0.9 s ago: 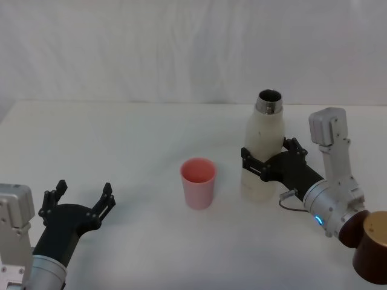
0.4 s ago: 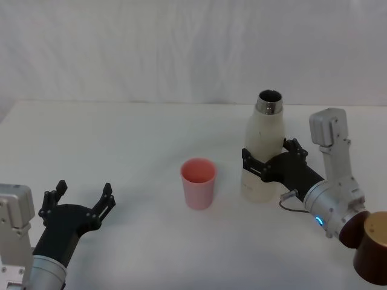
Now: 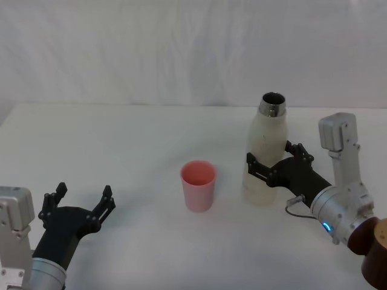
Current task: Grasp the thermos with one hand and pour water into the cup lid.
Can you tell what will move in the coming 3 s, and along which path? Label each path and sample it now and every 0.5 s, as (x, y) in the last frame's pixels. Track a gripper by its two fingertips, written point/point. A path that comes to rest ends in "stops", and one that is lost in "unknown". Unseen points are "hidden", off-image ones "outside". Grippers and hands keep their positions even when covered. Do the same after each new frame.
robot's right gripper: (250, 157)/(284, 145) (250, 160)/(284, 149) (263, 166)/(297, 156) (262, 179)/(296, 165) (244, 193)/(278, 177) stops

